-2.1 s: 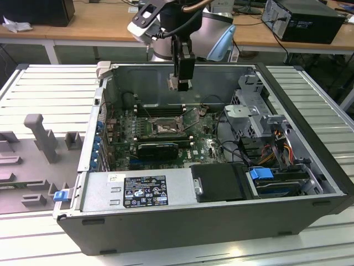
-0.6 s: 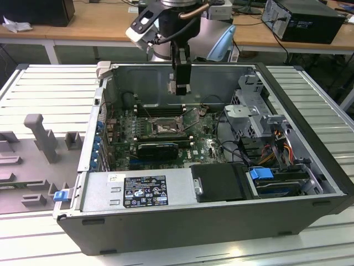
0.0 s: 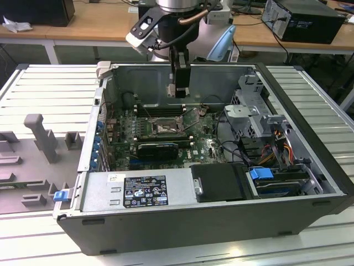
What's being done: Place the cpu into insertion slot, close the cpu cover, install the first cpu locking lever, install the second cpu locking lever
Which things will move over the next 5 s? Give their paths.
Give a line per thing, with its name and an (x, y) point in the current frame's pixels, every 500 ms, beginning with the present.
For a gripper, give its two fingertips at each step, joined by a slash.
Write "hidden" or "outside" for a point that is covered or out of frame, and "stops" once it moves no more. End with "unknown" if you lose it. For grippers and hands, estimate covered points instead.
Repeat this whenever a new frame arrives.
silver square CPU: (178, 91) (177, 96) (176, 100) (175, 104) (174, 107) (174, 110) (173, 112) (171, 115) (169, 119) (168, 121) (167, 123)
gripper: (180, 99)/(178, 87) (180, 103)/(177, 91) (179, 107)/(176, 95) (176, 112)/(174, 100) (176, 115)/(174, 103) (175, 116)/(173, 105) (175, 119)/(173, 107) (172, 122)/(171, 110) (169, 125)/(168, 114) (169, 128)/(167, 116) (168, 131)/(166, 119)

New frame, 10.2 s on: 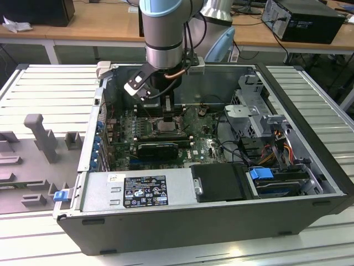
gripper: (168, 122)/(168, 121) (168, 121)/(168, 121) (168, 121)/(168, 121) (168, 121)/(168, 121) (168, 121)/(168, 121) (168, 121)/(168, 120) (168, 118)/(168, 118) (169, 116)/(169, 116) (169, 114)/(169, 114) (170, 113)/(170, 113) (170, 109)/(170, 109)

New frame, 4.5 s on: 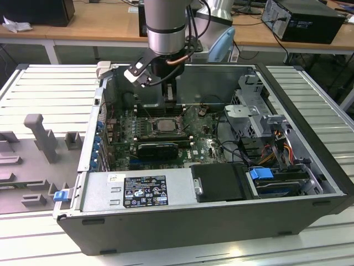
gripper: (170, 113)/(170, 113) (170, 109)/(170, 109) (170, 108)/(170, 107) (170, 106)/(170, 106) (171, 106)/(171, 105) (172, 106)/(172, 106) (177, 106)/(177, 106) (179, 106)/(179, 106) (188, 105)/(188, 105) (194, 107)/(194, 107) (198, 108)/(198, 108)

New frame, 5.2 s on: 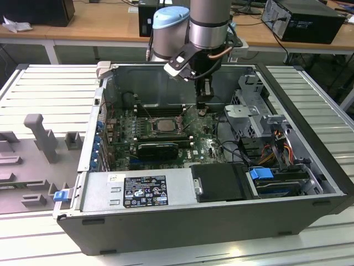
metal CPU cover frame: (189, 119) (188, 118) (187, 118) (186, 117) (185, 117) (184, 117) (183, 117) stops
gripper: (201, 109)/(201, 109) (201, 113)/(201, 113) (200, 114)/(200, 114) (197, 114)/(197, 114) (196, 114)/(195, 114) (194, 114)/(194, 114) (193, 114)/(193, 114) (192, 114)/(192, 114) stops

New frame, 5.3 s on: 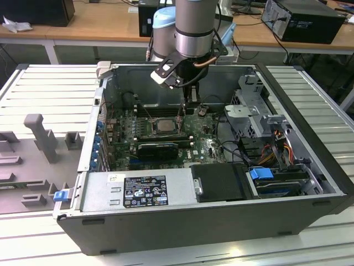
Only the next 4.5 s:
metal CPU cover frame: (181, 116) (181, 116) (180, 116) (180, 116) (180, 116) (179, 116) (175, 119) (170, 123) (167, 125) (167, 125)
gripper: (189, 114)/(189, 114) (188, 114)/(188, 114) (188, 114)/(188, 114) (187, 114)/(187, 114) (187, 114)/(187, 114) (186, 114)/(186, 114) (184, 114)/(184, 114) (183, 114)/(183, 114) (178, 116)/(178, 116) (174, 117)/(174, 117)

